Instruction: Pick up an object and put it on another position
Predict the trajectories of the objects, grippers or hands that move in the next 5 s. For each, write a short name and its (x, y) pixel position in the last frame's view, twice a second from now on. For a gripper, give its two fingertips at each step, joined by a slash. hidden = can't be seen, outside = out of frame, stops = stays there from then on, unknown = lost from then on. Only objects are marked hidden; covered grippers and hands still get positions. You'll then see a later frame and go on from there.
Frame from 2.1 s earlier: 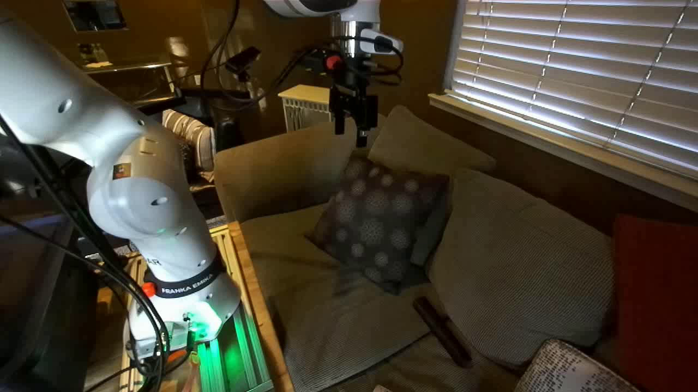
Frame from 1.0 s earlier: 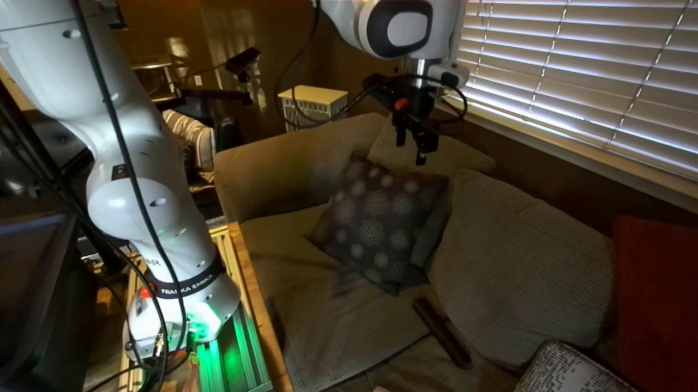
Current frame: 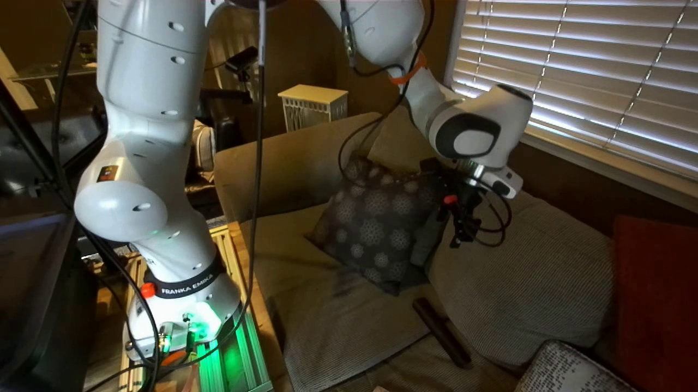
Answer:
gripper: (455, 247)/(442, 223) (458, 253)/(446, 229) (462, 254)/(453, 229) (462, 279)/(460, 253) (463, 309)/(462, 285) (452, 325)/(457, 303) (453, 327)/(459, 306) (450, 344)/(452, 320) (446, 343)/(447, 318) (441, 334)/(443, 310) (443, 339)/(446, 316)

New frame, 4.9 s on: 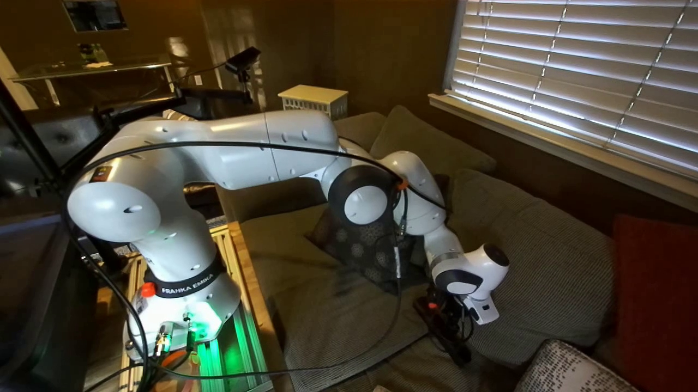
gripper: (442, 338)/(445, 315) (443, 340)/(446, 317) (445, 345)/(450, 321) (443, 347)/(449, 323) (439, 345)/(449, 324) (434, 344)/(446, 329) (434, 348)/(448, 331) (435, 349)/(451, 331) (434, 346)/(450, 330) (418, 348)/(436, 337) (414, 350)/(433, 343)

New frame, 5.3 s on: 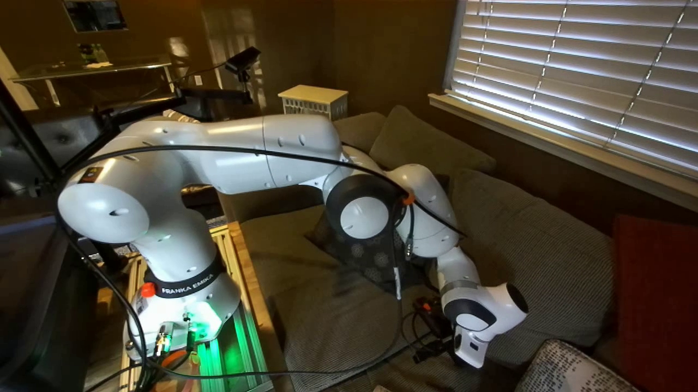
silver remote control: (383, 390) (383, 390) (383, 390) (385, 390) (393, 389) (393, 389) (393, 389) (405, 384) (419, 378) (434, 369) (451, 341)
gripper: (416, 361)/(436, 354) outside outside outside outside outside outside outside outside (459, 381)/(457, 369) (486, 340)/(479, 331)

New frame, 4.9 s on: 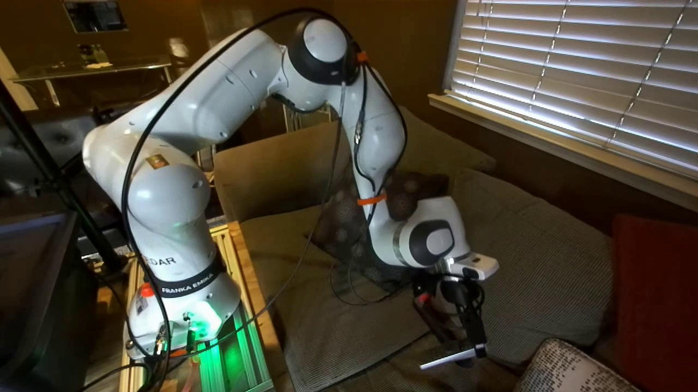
silver remote control: (450, 354) (452, 307) (460, 297) (477, 264) (479, 229) (482, 207) (484, 197) (485, 187) (489, 178) (510, 177) (529, 178)
gripper: (482, 355)/(476, 344) (485, 292)/(475, 289) (489, 282)/(478, 279) (502, 245)/(488, 244) (502, 209)/(486, 209) (508, 185)/(490, 185) (504, 183)/(487, 183) (504, 170)/(487, 170) (512, 157)/(495, 157) (536, 155)/(517, 154) (554, 162)/(536, 160)

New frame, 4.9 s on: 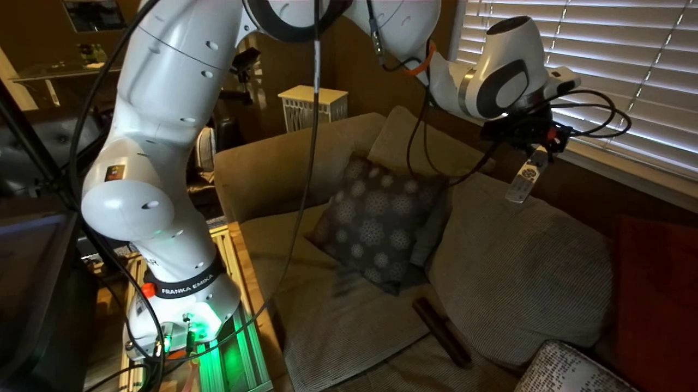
silver remote control: (528, 175) (535, 195) (537, 196) (533, 199) stops
gripper: (553, 160)/(534, 158) (560, 181)/(542, 179) (561, 184)/(543, 181) (556, 186)/(538, 183) (552, 190)/(535, 187) (552, 194)/(536, 191) (556, 187)/(539, 184) (551, 194)/(536, 191) (553, 197)/(534, 192) (559, 195)/(529, 187) (575, 188)/(542, 179)

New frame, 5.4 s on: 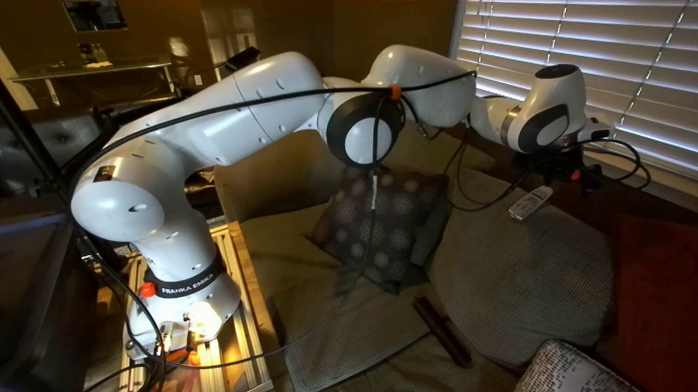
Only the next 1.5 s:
gripper: (586, 196)/(550, 185) (561, 197)/(528, 185) (554, 196)/(522, 182) (544, 192)/(512, 177)

